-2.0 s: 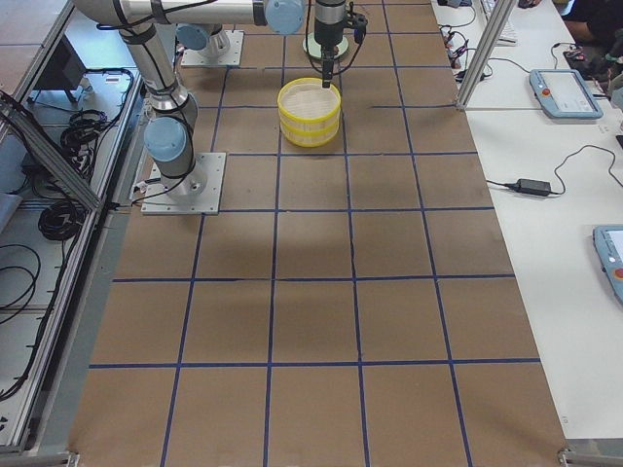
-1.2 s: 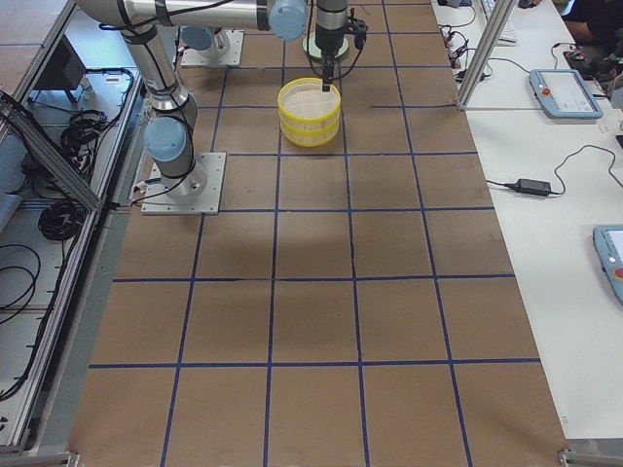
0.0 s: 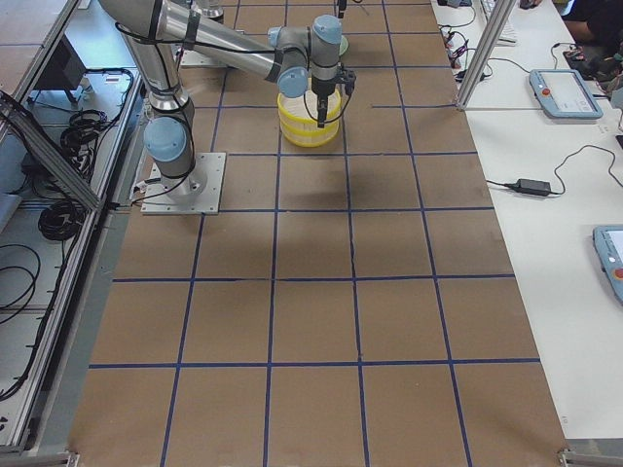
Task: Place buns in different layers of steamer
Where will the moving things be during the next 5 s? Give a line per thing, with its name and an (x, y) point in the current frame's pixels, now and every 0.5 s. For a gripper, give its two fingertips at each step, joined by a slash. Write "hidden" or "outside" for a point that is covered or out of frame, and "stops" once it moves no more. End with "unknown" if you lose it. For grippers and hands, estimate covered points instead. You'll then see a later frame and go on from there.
robot's left gripper: (336, 8)/(337, 19) (331, 18)/(333, 29) (327, 23)/(328, 34) (326, 28)/(324, 38) (327, 29)/(322, 38) (326, 30)/(321, 40) (324, 33)/(320, 42) (325, 35)/(322, 41) (327, 30)/(326, 32) (335, 32)/(335, 35) (331, 63)/(331, 66)
robot's right gripper: (320, 109)/(320, 126) (313, 113)/(314, 126) (312, 120)/(312, 126) (312, 122)/(312, 126) (312, 123)/(312, 125) (316, 119)/(316, 121) (322, 118)/(322, 119) (320, 126)/(320, 128) (318, 134)/(318, 135) (316, 139)/(317, 141) (315, 138)/(315, 140)

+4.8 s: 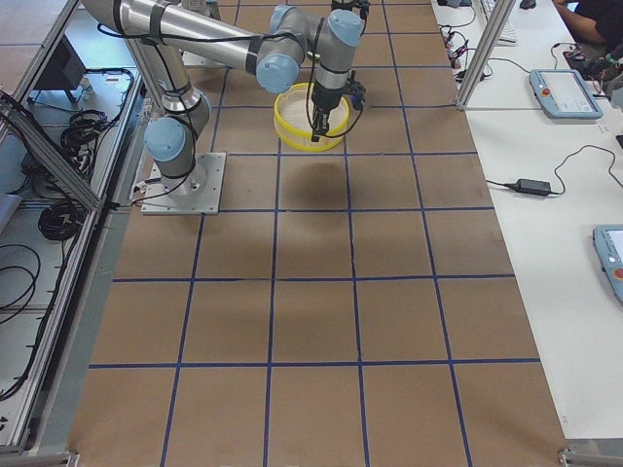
yellow upper steamer layer: (311, 116) (312, 115) (312, 113) (314, 109) (316, 103) (319, 98) (317, 98) (315, 100) stops
robot's left gripper: (334, 48)/(334, 51) (327, 87)/(328, 90) (320, 92)/(322, 102) (327, 52)/(331, 65) (334, 24)/(335, 37) (333, 28)/(334, 40) (330, 39)/(331, 50) (324, 45)/(325, 55) (327, 46)/(327, 49) (332, 28)/(333, 31) (334, 21)/(334, 24)
robot's right gripper: (315, 139)/(316, 141) (315, 137)/(315, 139) (315, 136)/(315, 138) (314, 132)/(314, 134) (318, 119)/(318, 121) (316, 115)/(316, 116) (310, 118)/(310, 119) stops

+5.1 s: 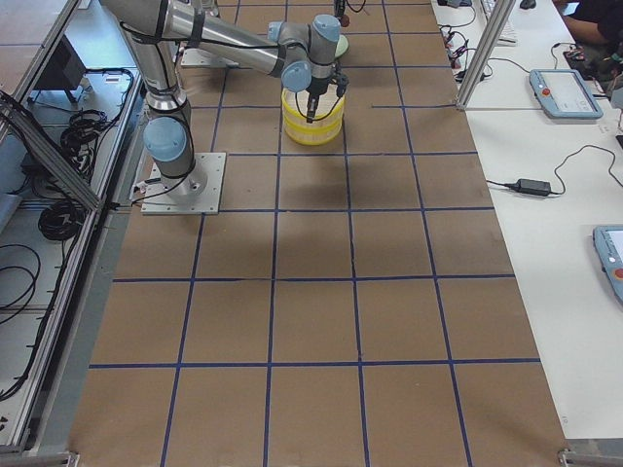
robot's left gripper: (334, 21)/(334, 24) (334, 21)/(334, 24) (336, 27)/(336, 30) (330, 51)/(331, 54) (324, 75)/(325, 78) (319, 89)/(320, 93) (314, 86)/(315, 91) (315, 79)/(318, 87) (326, 38)/(332, 51) outside/(330, 5) outside
robot's right gripper: (309, 121)/(309, 122) (310, 122)/(310, 123) (316, 112)/(314, 123) (321, 102)/(319, 119) (320, 84)/(320, 102) (329, 61)/(329, 81) stops

